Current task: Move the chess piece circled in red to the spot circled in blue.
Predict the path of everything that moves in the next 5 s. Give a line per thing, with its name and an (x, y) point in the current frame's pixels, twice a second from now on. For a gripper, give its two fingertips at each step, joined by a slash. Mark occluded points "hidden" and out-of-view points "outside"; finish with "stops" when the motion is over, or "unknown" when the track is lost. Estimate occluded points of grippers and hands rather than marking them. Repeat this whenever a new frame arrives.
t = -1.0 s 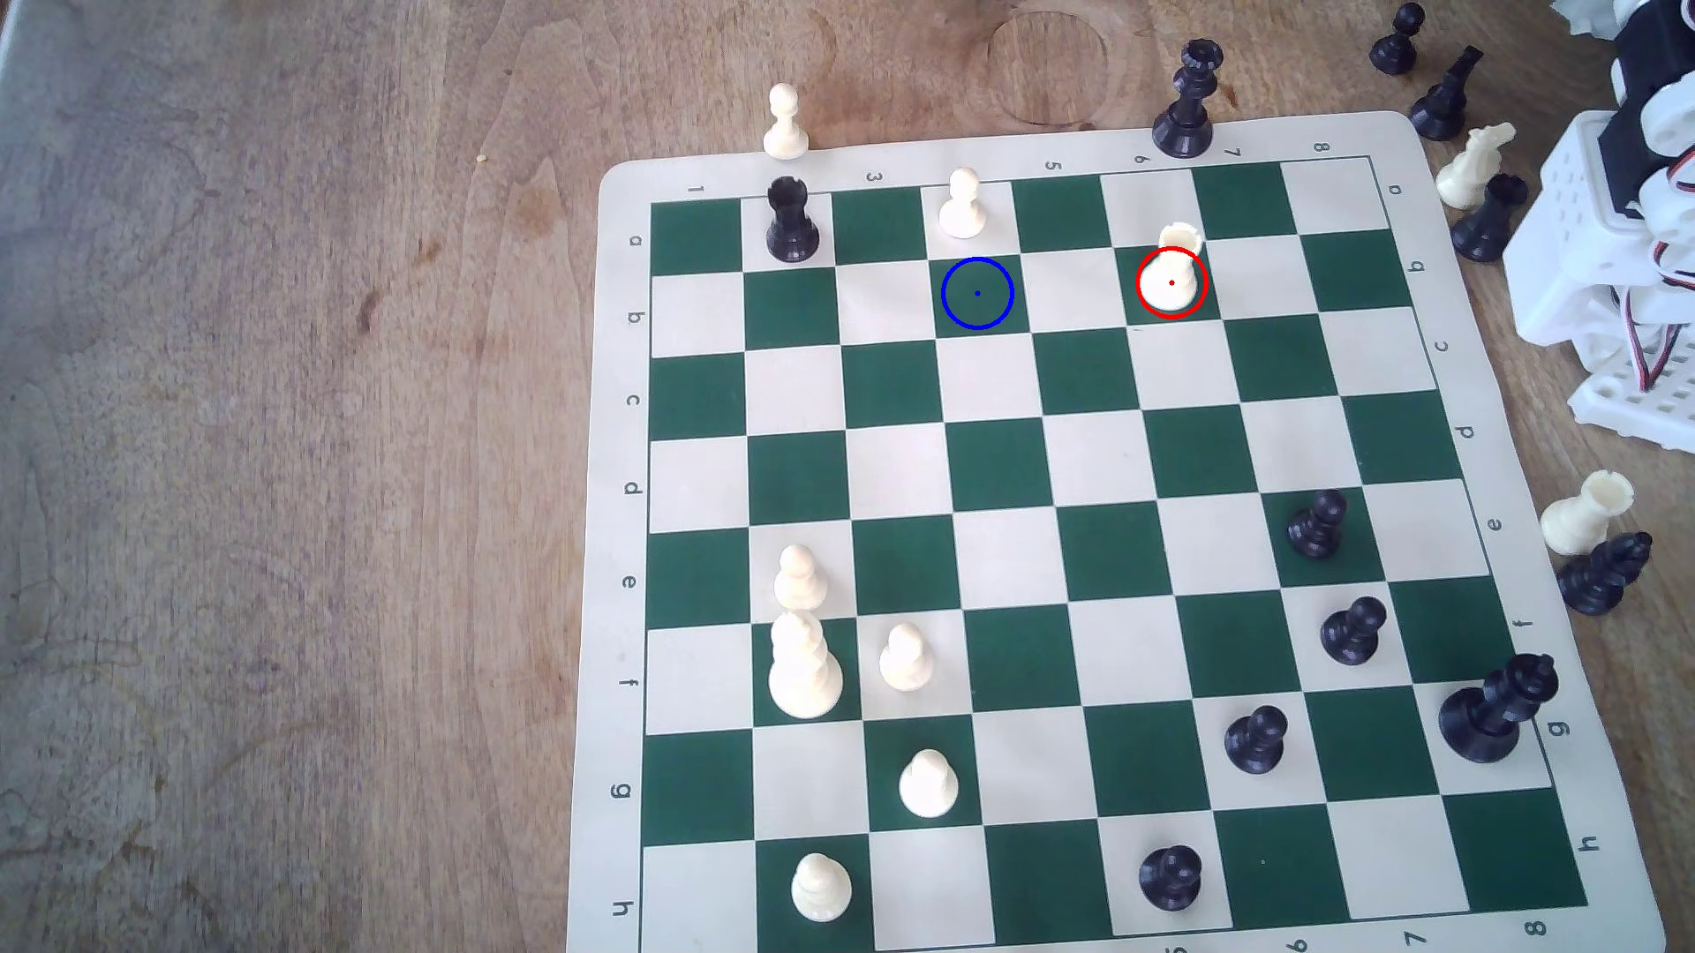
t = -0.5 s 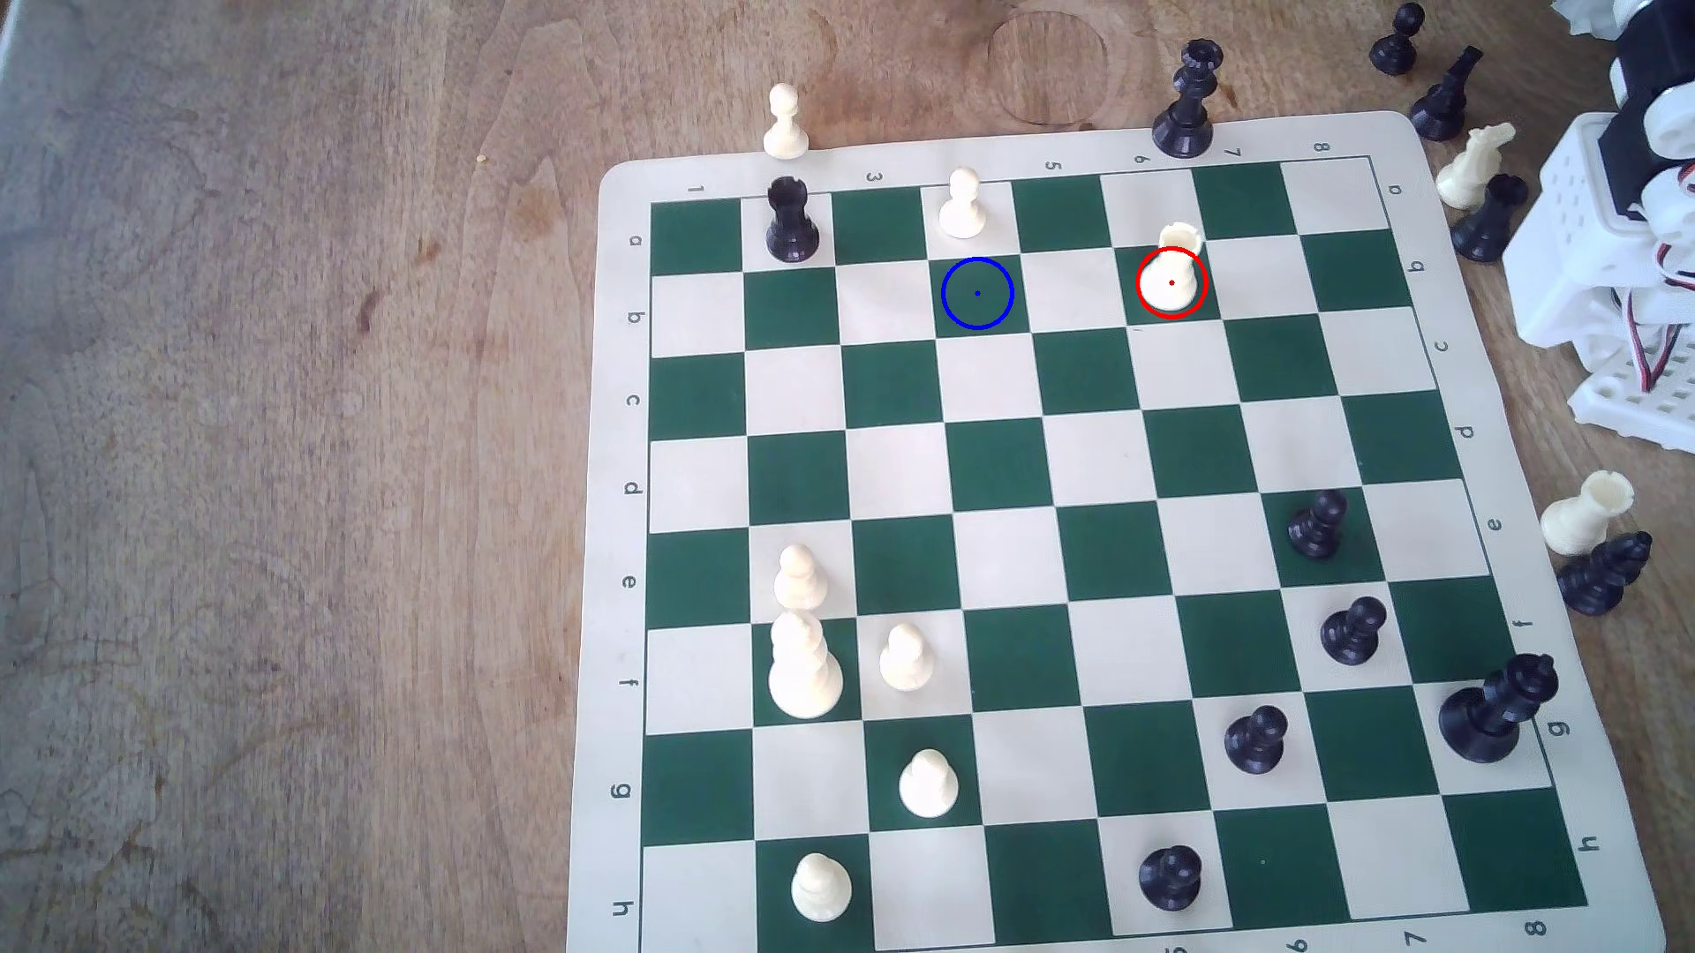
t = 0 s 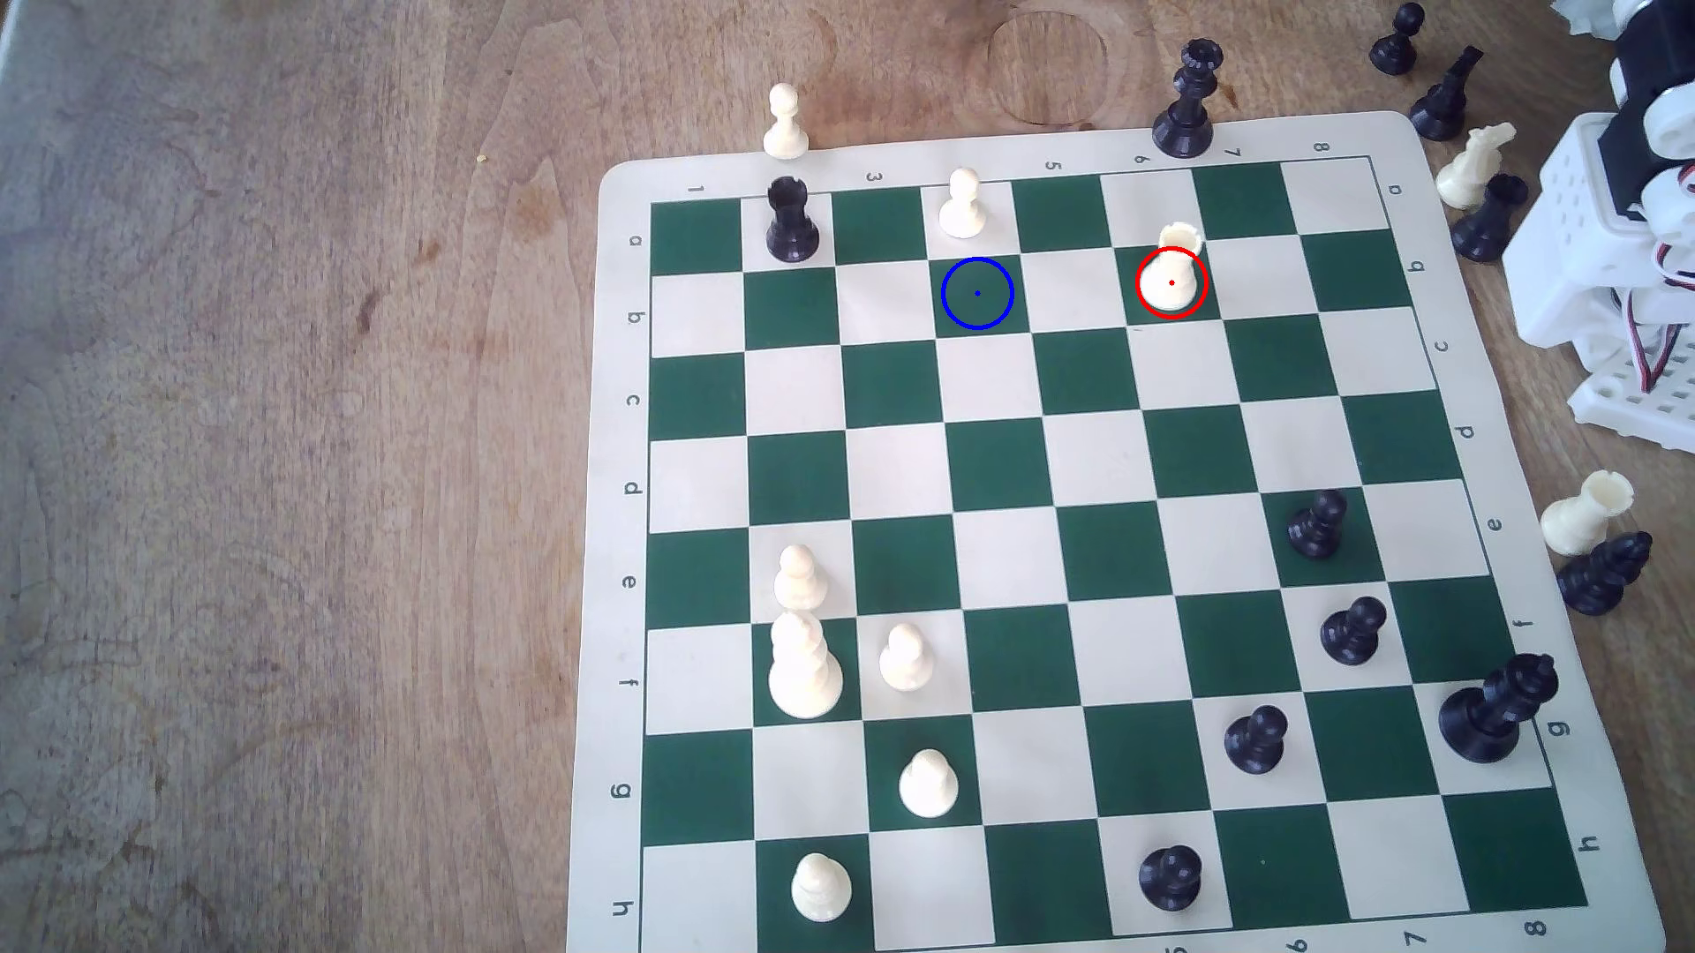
gripper: outside outside (1103, 80)/(1102, 44) (1101, 117)/(1114, 59) (1168, 190)/(1178, 132) (1167, 256)/(1176, 199) (1154, 257)/(1163, 200) (1153, 265)/(1162, 214) (1154, 273)/(1159, 239) (1156, 280)/(1158, 263) (1156, 244)/(1159, 230)

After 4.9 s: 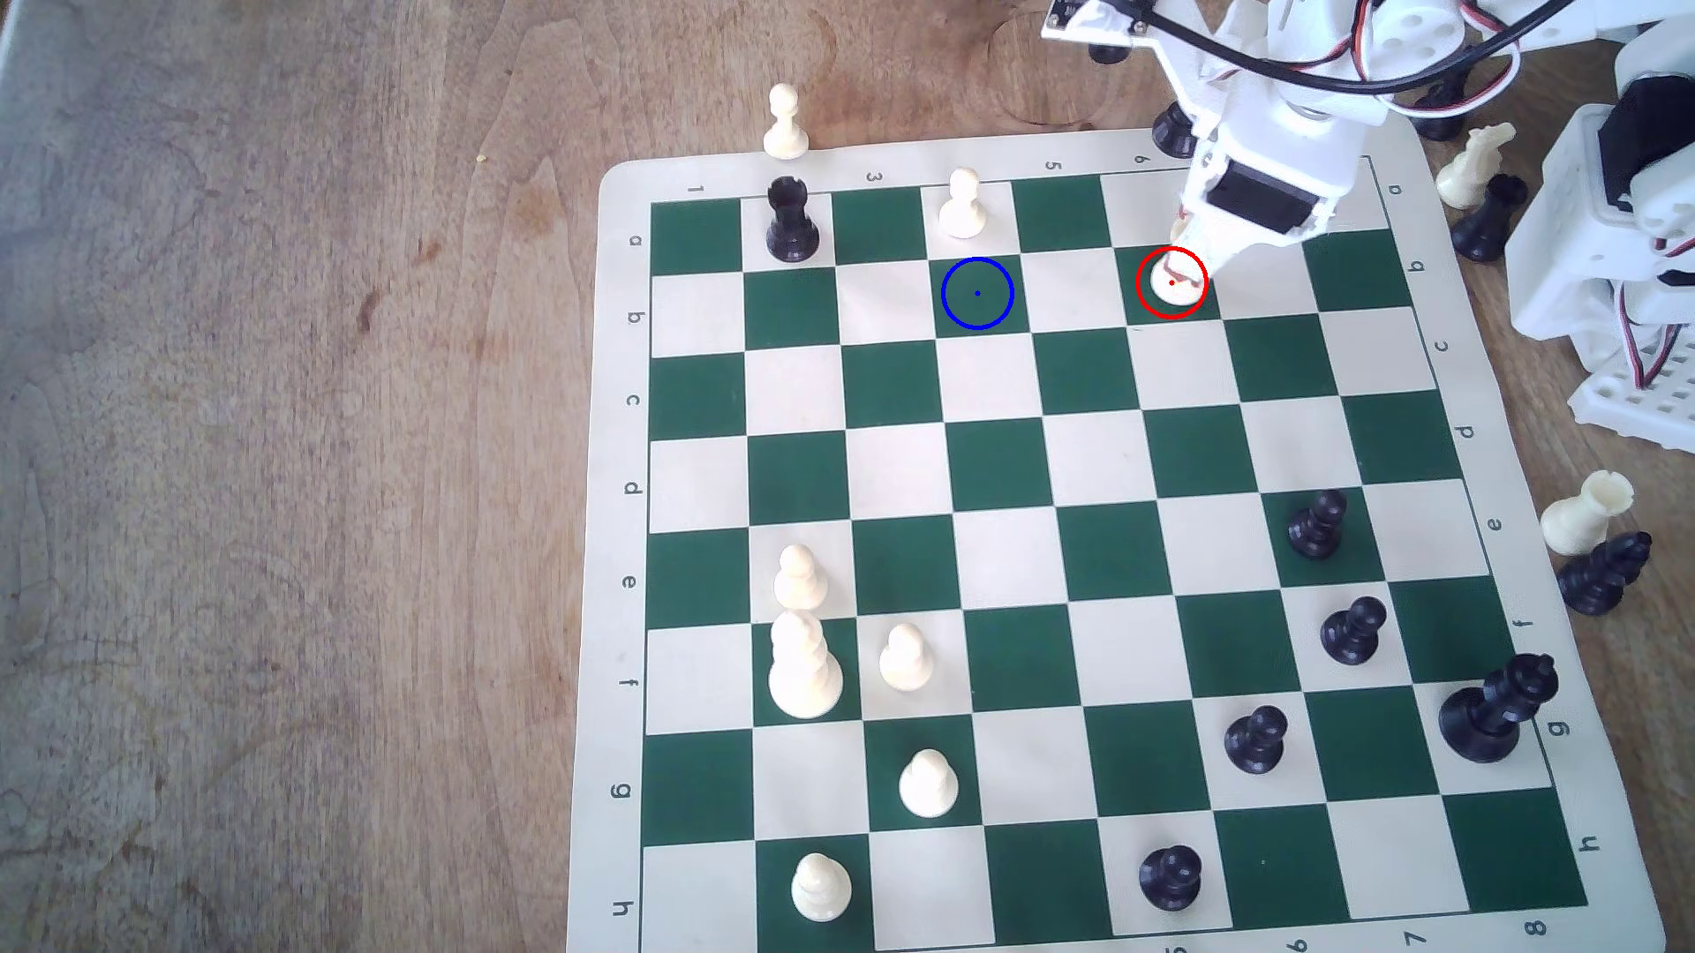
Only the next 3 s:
white rook: (1181, 259) (1058, 158) (955, 222) (943, 252) (972, 270) stops
gripper: (1166, 275)/(1168, 261) (1065, 137)/(1067, 122) (928, 265)/(928, 250) (926, 277)/(927, 263) (957, 294)/(958, 279) (964, 293)/(965, 279) (982, 304)/(987, 249)

